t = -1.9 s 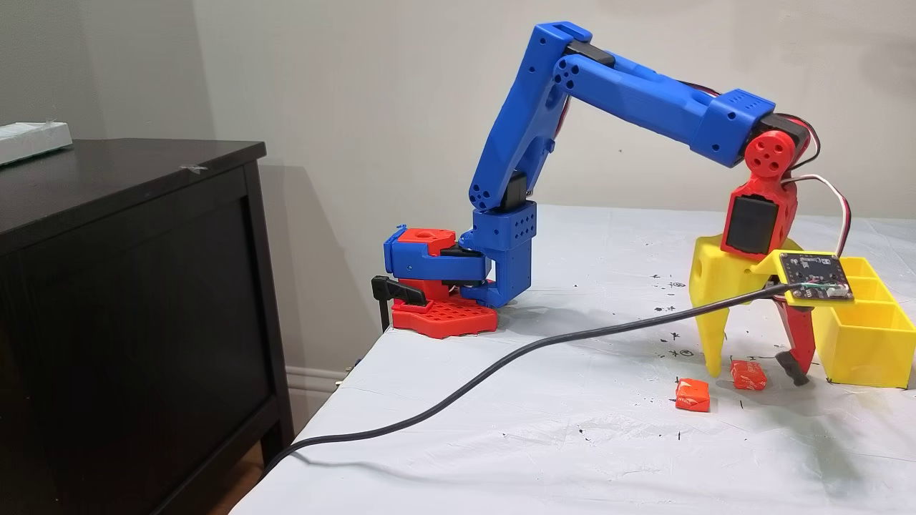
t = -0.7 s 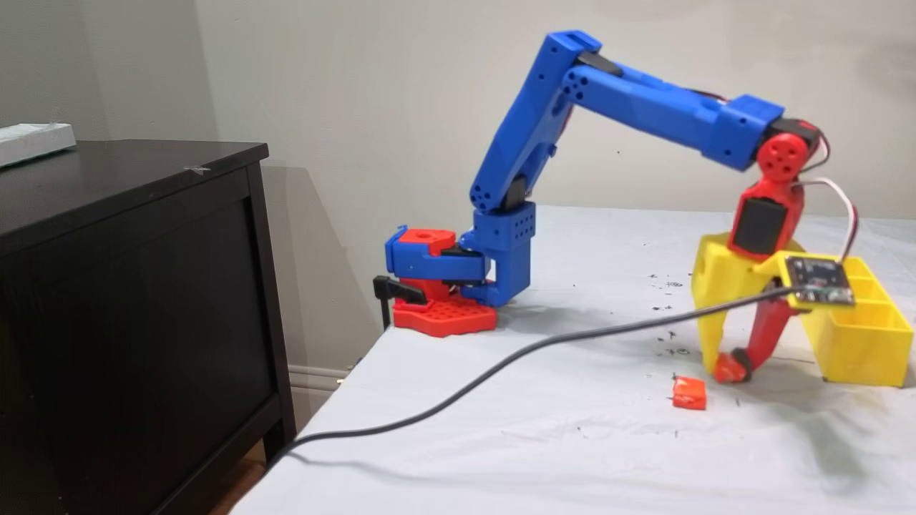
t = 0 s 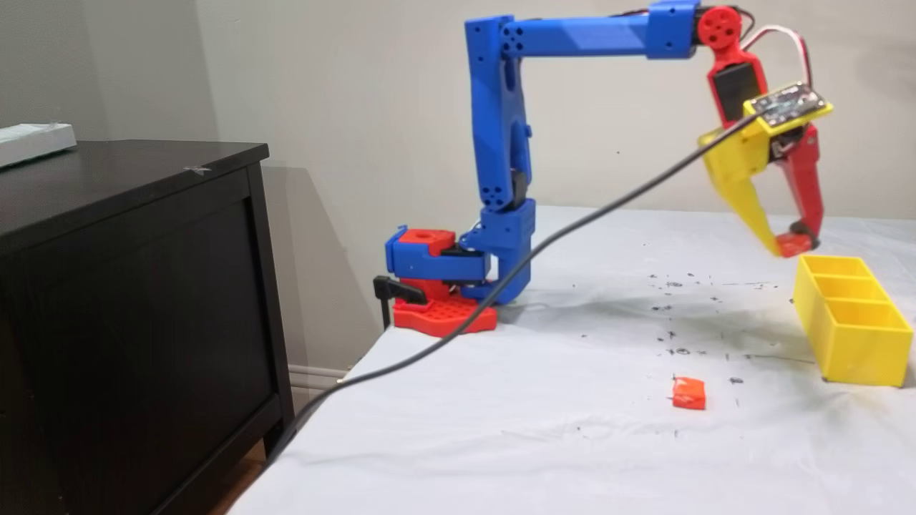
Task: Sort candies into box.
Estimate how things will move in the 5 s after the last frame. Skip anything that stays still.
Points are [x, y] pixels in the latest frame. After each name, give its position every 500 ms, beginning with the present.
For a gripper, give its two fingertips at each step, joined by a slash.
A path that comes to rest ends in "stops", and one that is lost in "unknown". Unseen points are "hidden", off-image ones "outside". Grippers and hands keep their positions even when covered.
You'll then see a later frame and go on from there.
orange wrapped candy: [794, 243] [830, 255] [849, 266] hidden hidden hidden hidden hidden hidden hidden hidden
yellow and red gripper: [777, 255]/[811, 246] [817, 267]/[847, 256] [833, 278]/[864, 269] [814, 273]/[837, 267] [795, 269]/[810, 265] [755, 297]/[767, 295] [701, 343]/[718, 345] [657, 371]/[722, 376] [654, 382]/[753, 383] [662, 393]/[757, 394] [666, 398]/[731, 401]

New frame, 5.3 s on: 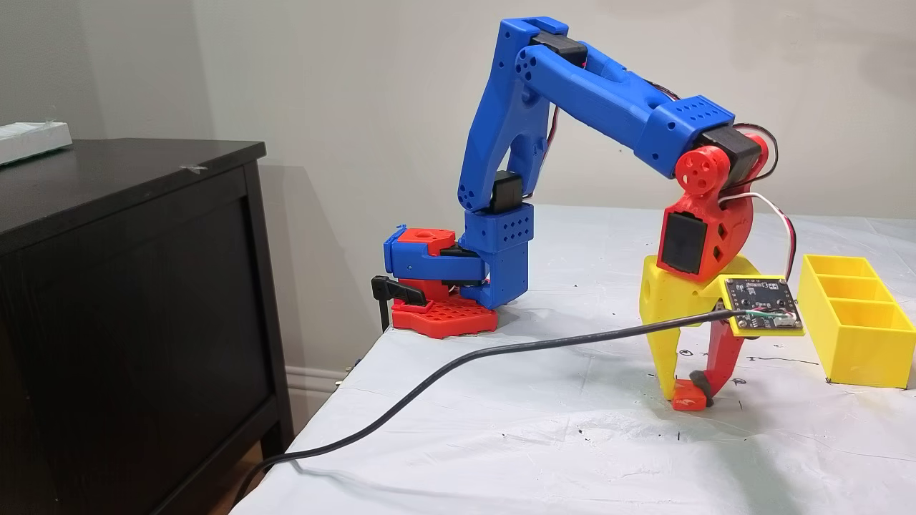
orange wrapped candy: [688, 395] [721, 358] [762, 328] [816, 306] [859, 289] hidden hidden hidden hidden hidden hidden
yellow and red gripper: [668, 399]/[706, 402] [701, 364]/[737, 364] [742, 335]/[778, 333] [796, 313]/[834, 310] [840, 296]/[882, 289] [837, 294]/[899, 276] [834, 293]/[903, 272] [824, 287]/[849, 286] [779, 265]/[790, 262] [719, 283]/[728, 280] [658, 300]/[665, 297]

